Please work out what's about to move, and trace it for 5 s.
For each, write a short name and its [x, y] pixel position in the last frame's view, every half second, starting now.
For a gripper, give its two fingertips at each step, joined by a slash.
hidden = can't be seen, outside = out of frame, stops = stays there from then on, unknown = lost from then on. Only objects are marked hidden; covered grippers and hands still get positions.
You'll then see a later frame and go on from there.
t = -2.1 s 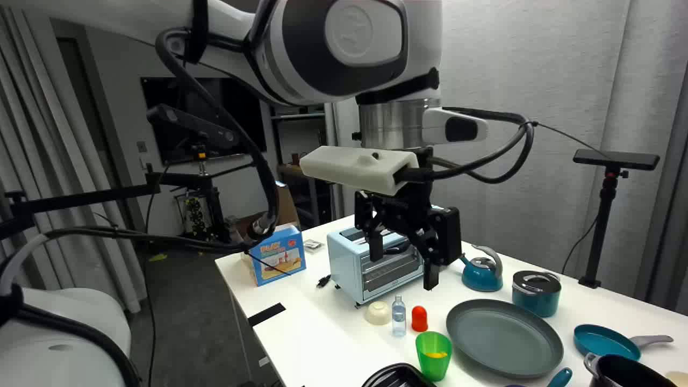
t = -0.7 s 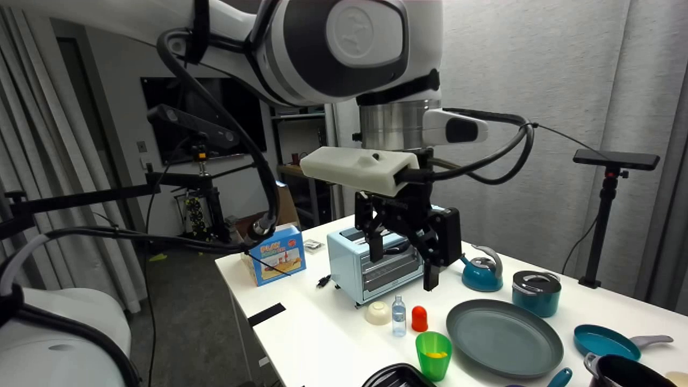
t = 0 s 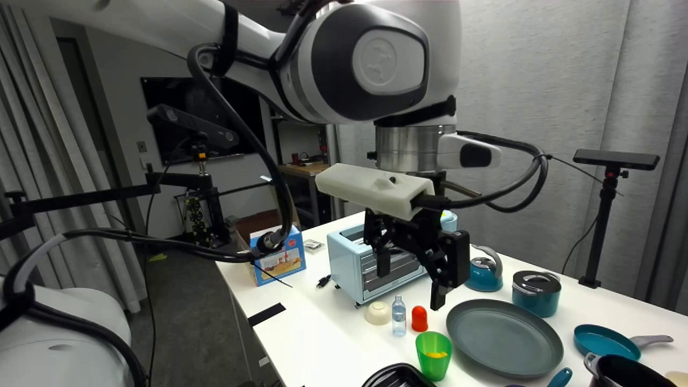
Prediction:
gripper: [438, 306]/[387, 277] [478, 329]/[424, 295] [522, 355]/[464, 313] [542, 365]/[483, 320] [533, 379]/[476, 332] outside/[487, 354] outside/[520, 354] outside/[545, 359] outside/[572, 382] outside outside

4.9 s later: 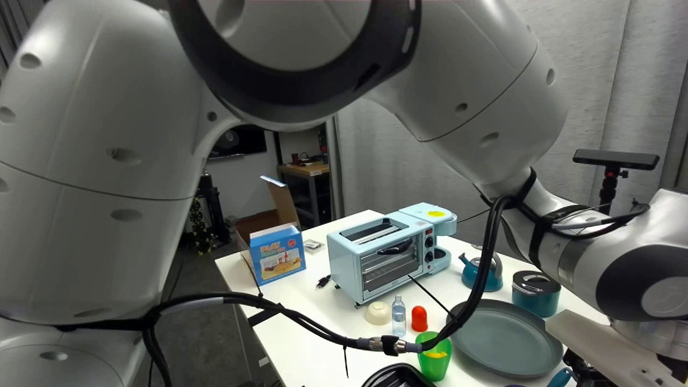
teal-handled utensil: [557, 382] [557, 382] [552, 380] [547, 379] [541, 378] [536, 376] stops
gripper: outside outside outside outside outside outside/[547, 381] outside/[542, 379] outside/[537, 384] outside outside outside

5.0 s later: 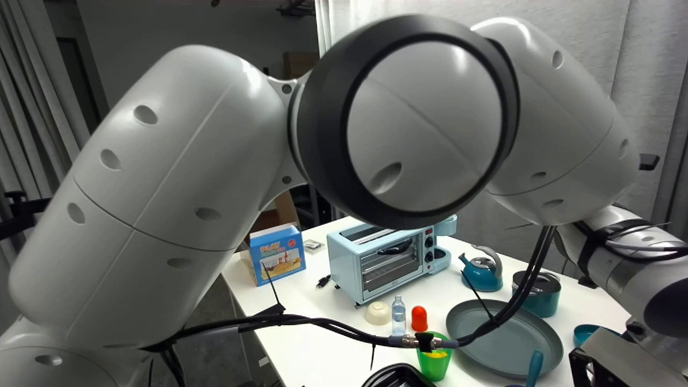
teal-handled utensil: [533, 374] [533, 374] [533, 374] hidden [515, 375] [514, 376] [513, 378] hidden hidden [511, 376] [506, 378]
dark blue cup: [515, 386] [515, 386] [510, 386] [499, 385] [496, 385] stops

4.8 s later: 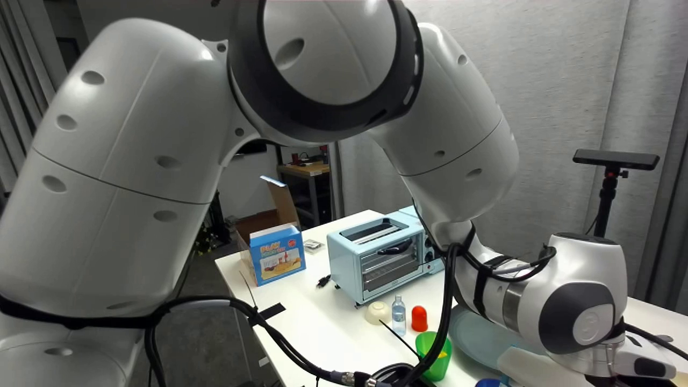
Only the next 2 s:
gripper: outside outside outside/[534, 371] [562, 369]/[507, 341] [534, 351]/[485, 326]

